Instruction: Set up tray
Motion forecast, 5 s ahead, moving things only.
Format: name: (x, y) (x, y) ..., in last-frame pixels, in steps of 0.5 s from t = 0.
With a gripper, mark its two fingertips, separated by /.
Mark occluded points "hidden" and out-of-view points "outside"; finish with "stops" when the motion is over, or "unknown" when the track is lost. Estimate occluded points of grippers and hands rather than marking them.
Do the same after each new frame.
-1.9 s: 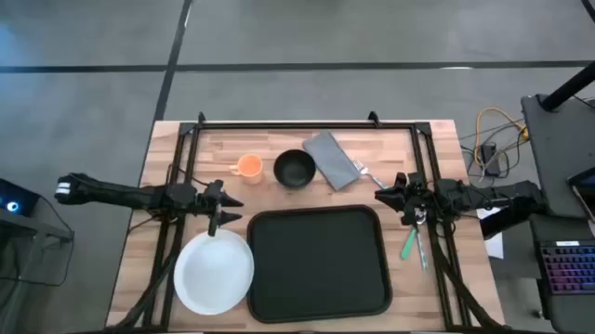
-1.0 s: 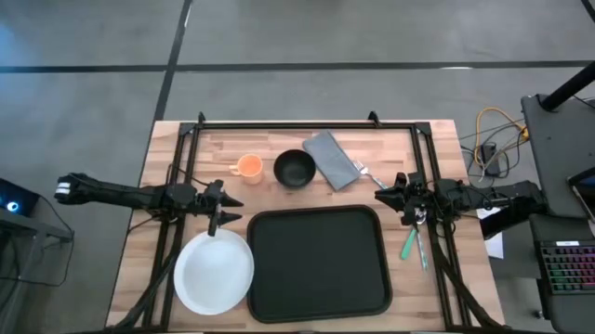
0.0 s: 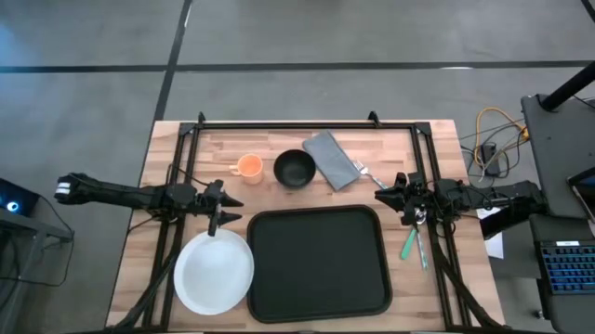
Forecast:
robot's left gripper: (243, 207)/(242, 217) (243, 207)/(242, 217) (243, 207)/(242, 217) (243, 207)/(242, 217) (244, 207)/(244, 210) (244, 199)/(245, 199) (245, 198)/(245, 202) (238, 221)/(238, 230) (237, 228)/(234, 238) (236, 232)/(234, 241) (237, 236)/(236, 239)
robot's right gripper: (375, 196)/(374, 193) (375, 193)/(374, 192) (375, 193)/(374, 193) (381, 169)/(381, 170) (376, 174)/(377, 175) stops

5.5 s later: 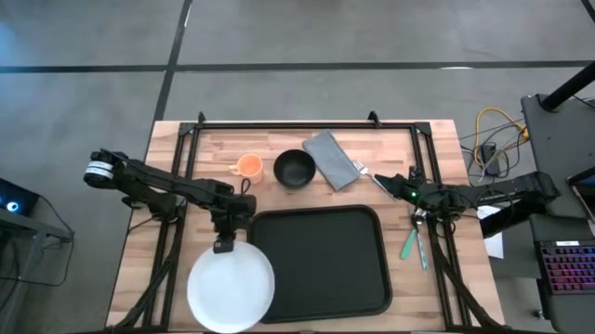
white plate: (231, 287) (221, 282) (214, 277) stops
black tray: (319, 263) (319, 263) (319, 263) (319, 263) (321, 264) (326, 266) (331, 267) stops
robot's left gripper: (233, 247)/(233, 247) (223, 242)/(223, 242) (221, 233)/(221, 233) (231, 225)/(230, 233) (247, 213)/(246, 221) (252, 220)/(251, 228) (260, 216)/(260, 225) (252, 171)/(256, 178) (242, 150)/(247, 155) (243, 156)/(248, 162) (246, 161)/(246, 161)

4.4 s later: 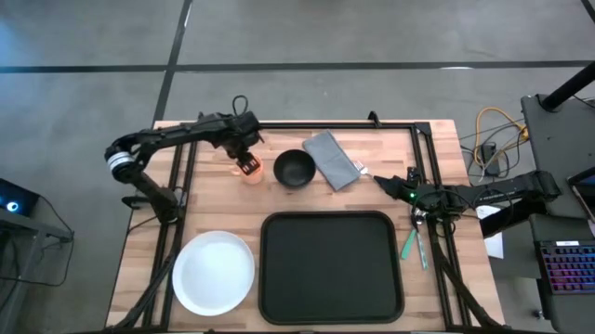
orange mug: (249, 169) (249, 169) (256, 189) (263, 210) (271, 224) (280, 233) stops
robot's left gripper: (243, 155)/(247, 161) (246, 160)/(247, 161) (248, 168)/(248, 168) (265, 201)/(265, 201) (275, 208)/(275, 208) (282, 220)/(282, 220) (284, 215)/(284, 216) (281, 214)/(282, 219) (260, 219)/(260, 224) (241, 236)/(242, 241) (226, 233)/(226, 238)
robot's right gripper: (374, 177)/(375, 178) (374, 177)/(375, 178) (374, 177)/(375, 178) (374, 178)/(375, 178) (371, 184)/(372, 184) (369, 189)/(370, 189) stops

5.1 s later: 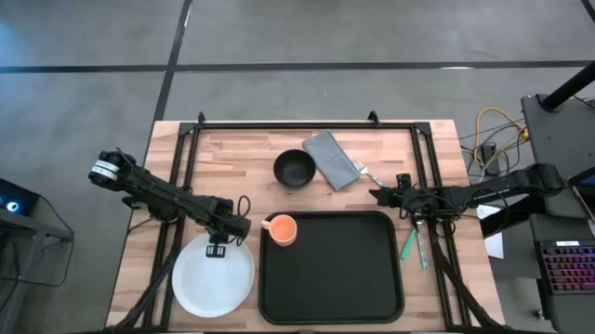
white plate: (213, 275) (213, 276) (218, 287) (251, 276) (284, 266) (303, 265) (313, 272) (325, 276) (337, 272) stops
robot's left gripper: (226, 233)/(225, 238) (227, 239)/(226, 242) (224, 247)/(224, 247) (244, 246)/(244, 246) (277, 219)/(277, 219) (314, 220)/(314, 220) (316, 232)/(316, 232) (331, 238)/(331, 238) (327, 233)/(327, 233) (323, 236)/(323, 236) (323, 233)/(325, 238)

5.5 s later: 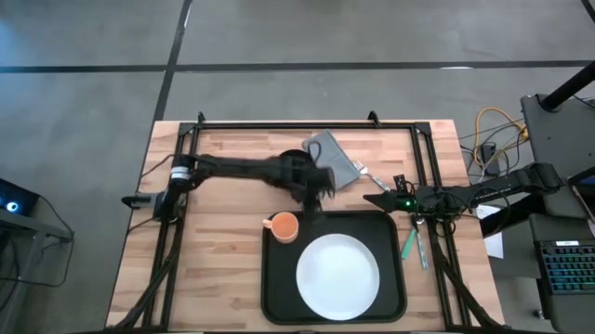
black bowl: (295, 169) (295, 169) (295, 169) (295, 169) (295, 169) (299, 169) (318, 173) (330, 195) (336, 250) (335, 264) (335, 273)
robot's left gripper: (312, 197)/(315, 204) (307, 182)/(308, 189) (303, 182)/(304, 189) (300, 183)/(302, 190) (296, 185)/(298, 191) (300, 186)/(300, 186) (317, 186)/(317, 187) (320, 216)/(320, 216) (320, 266)/(320, 266) (321, 284)/(321, 284) (321, 288)/(321, 289)

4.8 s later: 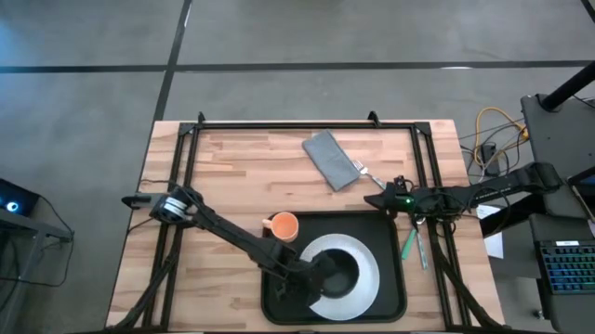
white plate: (337, 276) (337, 276) (337, 276) (337, 276) (337, 276) (334, 281) (330, 280) (326, 280) (323, 279) (320, 279) (317, 279)
black bowl: (335, 273) (335, 274) (335, 275) (335, 276) (335, 276) (331, 279) (327, 279) (323, 278) (319, 277) (316, 277) (313, 277)
robot's left gripper: (319, 290)/(319, 290) (324, 286)/(320, 289) (322, 274)/(315, 280) (312, 263)/(306, 272) (299, 250)/(296, 260) (293, 256)/(290, 267) (292, 255)/(290, 265) (287, 254)/(286, 264) (284, 258)/(283, 268) (284, 257)/(284, 268) (287, 252)/(288, 262)
robot's right gripper: (364, 198)/(364, 200) (364, 200)/(364, 201) (363, 208)/(364, 209) (367, 233)/(369, 233) (379, 245)/(379, 245) (387, 280)/(387, 280) (382, 275)/(382, 275) (374, 274)/(374, 274) (360, 278)/(360, 278) (369, 248)/(369, 248) (347, 205)/(349, 203)

